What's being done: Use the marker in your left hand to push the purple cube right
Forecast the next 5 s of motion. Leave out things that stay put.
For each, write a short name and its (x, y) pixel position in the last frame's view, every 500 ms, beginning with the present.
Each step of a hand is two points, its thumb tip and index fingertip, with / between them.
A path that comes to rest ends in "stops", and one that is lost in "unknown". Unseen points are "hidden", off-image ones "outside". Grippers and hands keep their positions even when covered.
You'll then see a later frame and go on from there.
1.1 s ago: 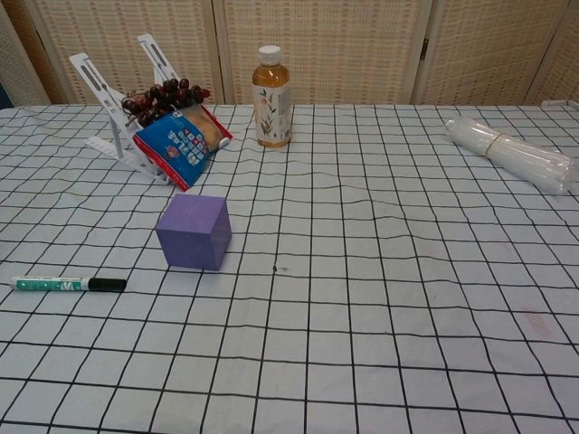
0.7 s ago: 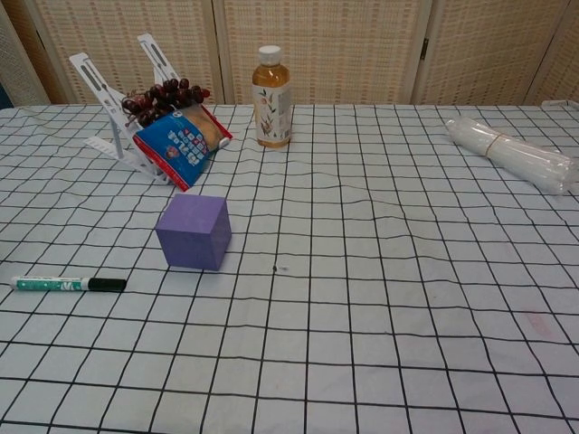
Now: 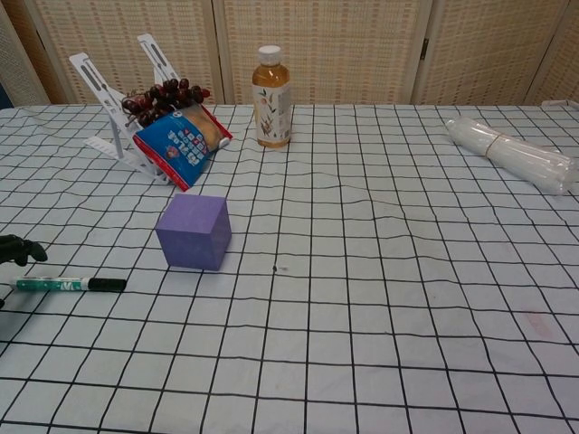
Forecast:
green marker with black cap: (69, 285) (69, 285) (69, 285) (70, 282) (66, 264) (58, 229) (78, 216) (123, 219) (166, 227) (212, 231) (264, 240)
purple cube: (194, 231) (194, 231) (194, 231) (194, 231) (194, 231) (194, 231) (194, 231) (200, 232) (246, 238) (293, 244) (344, 252)
left robot hand: (2, 303)/(42, 259) (27, 297)/(60, 263) (41, 293)/(65, 270) (40, 290)/(57, 272) (38, 275)/(52, 256) (31, 240)/(44, 221) (52, 226)/(65, 209) (97, 229)/(108, 212) (141, 234)/(154, 218) (185, 236)/(198, 221) (230, 241)/(245, 226)

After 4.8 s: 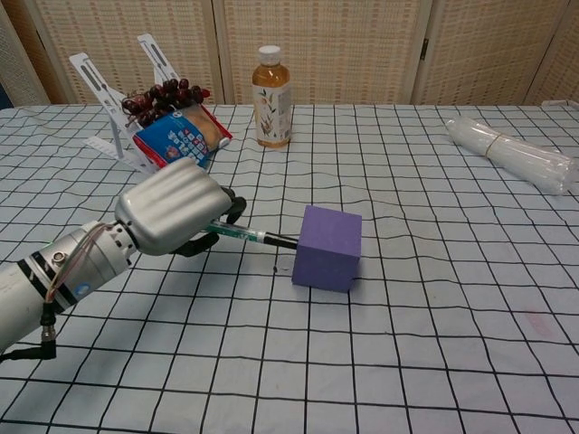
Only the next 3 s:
green marker with black cap: (248, 234) (296, 251) (332, 251) (368, 256) (365, 258) (221, 246) (122, 240)
purple cube: (327, 248) (377, 259) (412, 258) (442, 257) (455, 256) stops
left robot hand: (215, 237)/(230, 222) (258, 250)/(274, 235) (293, 250)/(308, 235) (327, 254)/(343, 239) (324, 256)/(339, 242) (186, 249)/(202, 233) (88, 255)/(125, 214)

